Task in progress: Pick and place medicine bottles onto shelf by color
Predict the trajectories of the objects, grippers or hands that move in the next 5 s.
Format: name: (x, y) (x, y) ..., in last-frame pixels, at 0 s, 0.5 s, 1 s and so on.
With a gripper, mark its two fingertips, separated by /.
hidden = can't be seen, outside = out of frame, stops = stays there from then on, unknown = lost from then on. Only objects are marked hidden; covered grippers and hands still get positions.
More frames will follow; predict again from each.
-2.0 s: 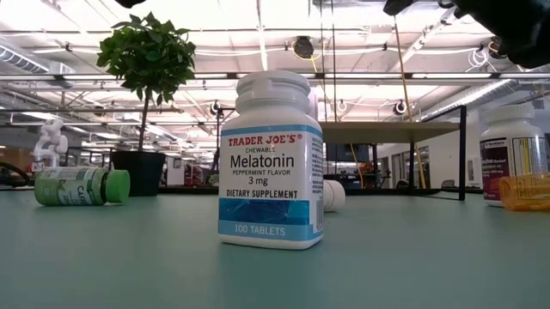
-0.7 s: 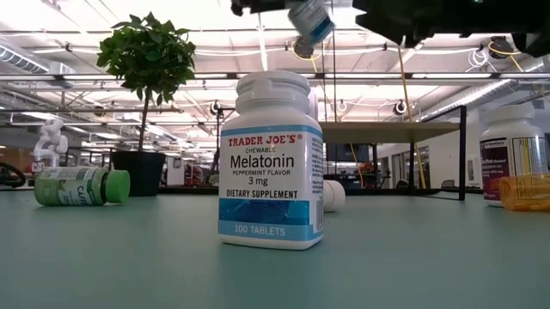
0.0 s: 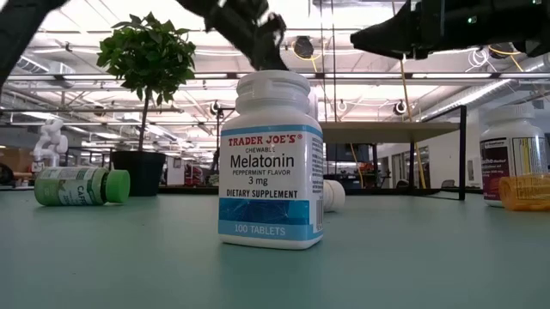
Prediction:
robot's left gripper: (293, 84)/(295, 83) (279, 105)/(279, 105) (278, 107)/(278, 106) (280, 107)/(280, 106) (280, 102)/(283, 102) (277, 101)/(283, 103) (276, 100)/(286, 99) (273, 101)/(284, 100) (271, 100)/(284, 100) (283, 93)/(295, 93) (285, 55)/(297, 53)

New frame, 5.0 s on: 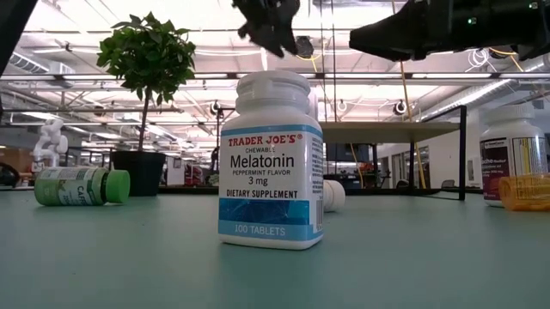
robot's left gripper: (285, 55)/(297, 53) (300, 53)/(310, 50) (305, 54)/(317, 48) (316, 77)/(332, 72) (296, 101)/(305, 96) (273, 55)/(221, 7) (314, 96)/(272, 67) (311, 85)/(270, 52) (277, 118)/(240, 94) (288, 110)/(259, 88) (287, 111)/(265, 96)
robot's right gripper: (350, 36)/(349, 44) (356, 21)/(344, 39) (386, 24)/(376, 43) (465, 30)/(447, 56) (462, 37)/(433, 68) (451, 72)/(417, 101) (441, 76)/(410, 103) stops

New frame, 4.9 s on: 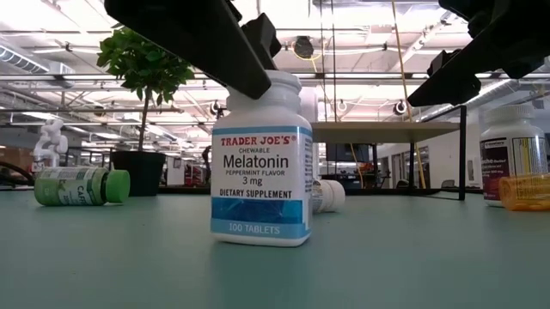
white and blue melatonin bottle: (262, 160) (290, 123) (285, 114) (279, 106) (274, 101) (272, 103) stops
robot's left gripper: (285, 111)/(257, 93) (301, 90)/(292, 73) (290, 19)/(291, 12) (287, 70)/(289, 66) (280, 90)/(281, 87) (279, 92)/(280, 88) (279, 88)/(280, 85) (275, 73)/(280, 74) (272, 88)/(277, 91) (277, 107)/(284, 110) (280, 107)/(288, 109)
robot's right gripper: (441, 75)/(410, 103) (442, 77)/(409, 102) (431, 80)/(401, 102) (433, 91)/(402, 111) (433, 90)/(402, 110) (433, 90)/(402, 110) (432, 90)/(401, 110) (431, 91)/(400, 109) (434, 89)/(403, 110) (426, 90)/(397, 108) (425, 91)/(396, 109)

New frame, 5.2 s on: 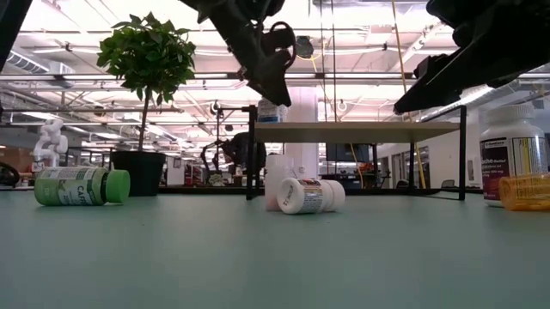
green caffeine bottle: (82, 186) (82, 186) (82, 186) (82, 186) (82, 186) (83, 186) (88, 186) (90, 186) (116, 186) (138, 183) (158, 179)
robot's left gripper: (282, 104)/(291, 105) (266, 18)/(275, 10) (231, 8)/outside (201, 72)/(209, 75) (154, 134)/(153, 140) (120, 170)/(112, 174) (123, 185)/(115, 190) (137, 180)/(131, 188) (151, 163)/(144, 174) (123, 185)/(116, 195) (131, 187)/(135, 195)
robot's right gripper: (425, 92)/(396, 110) (384, 43)/(363, 64) (358, 36)/(346, 58) (363, 49)/(349, 69) (373, 76)/(359, 93) (372, 71)/(358, 91) (372, 70)/(358, 91) (372, 70)/(358, 90) (372, 70)/(359, 91) (374, 73)/(360, 93) (366, 49)/(354, 78)

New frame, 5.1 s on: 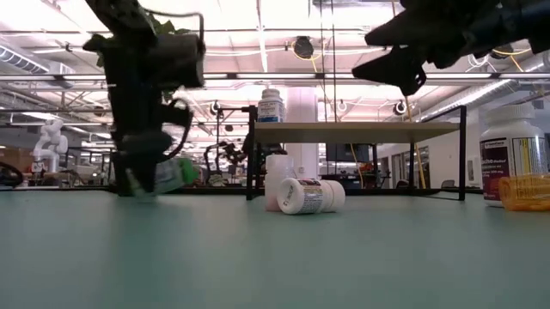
green caffeine bottle: (162, 178) (242, 75) (272, 51) (278, 49) (351, 19) (354, 12) (340, 29) (326, 51) (308, 46) (310, 50) (323, 44)
robot's left gripper: (147, 183)/(152, 191) (241, 100)/(249, 95) (272, 83)/(284, 79) (278, 83)/(289, 74) (305, 42)/outside (365, 55)/outside (381, 42)/outside (321, 94)/(344, 86) (294, 82)/(320, 82) (299, 84)/(328, 85) (370, 55)/(397, 28)
robot's right gripper: (364, 40)/(352, 71) (317, 21)/(311, 56) (280, 12)/(286, 42) (280, 6)/(279, 25) outside outside outside (332, 0)/(318, 35) outside/(297, 25) (291, 13)/(295, 29) outside

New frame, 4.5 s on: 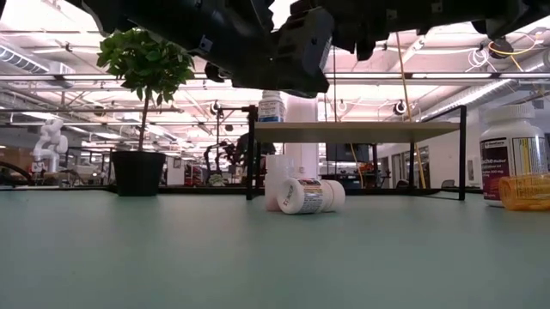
green caffeine bottle: (310, 50) (323, 44) (335, 39) (330, 37) (317, 35) (317, 37) (312, 73) (308, 100) (305, 111) stops
robot's left gripper: (299, 84)/(328, 85) (370, 55)/(397, 28) (372, 69)/(392, 48) (311, 73)/(336, 71) (313, 74)/(343, 70) (285, 87)/(321, 83) (280, 110)/(308, 113) (279, 117)/(304, 121) stops
robot's right gripper: (291, 13)/(295, 29) outside outside outside/(312, 8) outside/(312, 6) (326, 2)/(325, 12) (316, 41)/(315, 47) (304, 84)/(306, 89) (302, 96)/(303, 100) (302, 94)/(304, 101) (314, 58)/(312, 66)

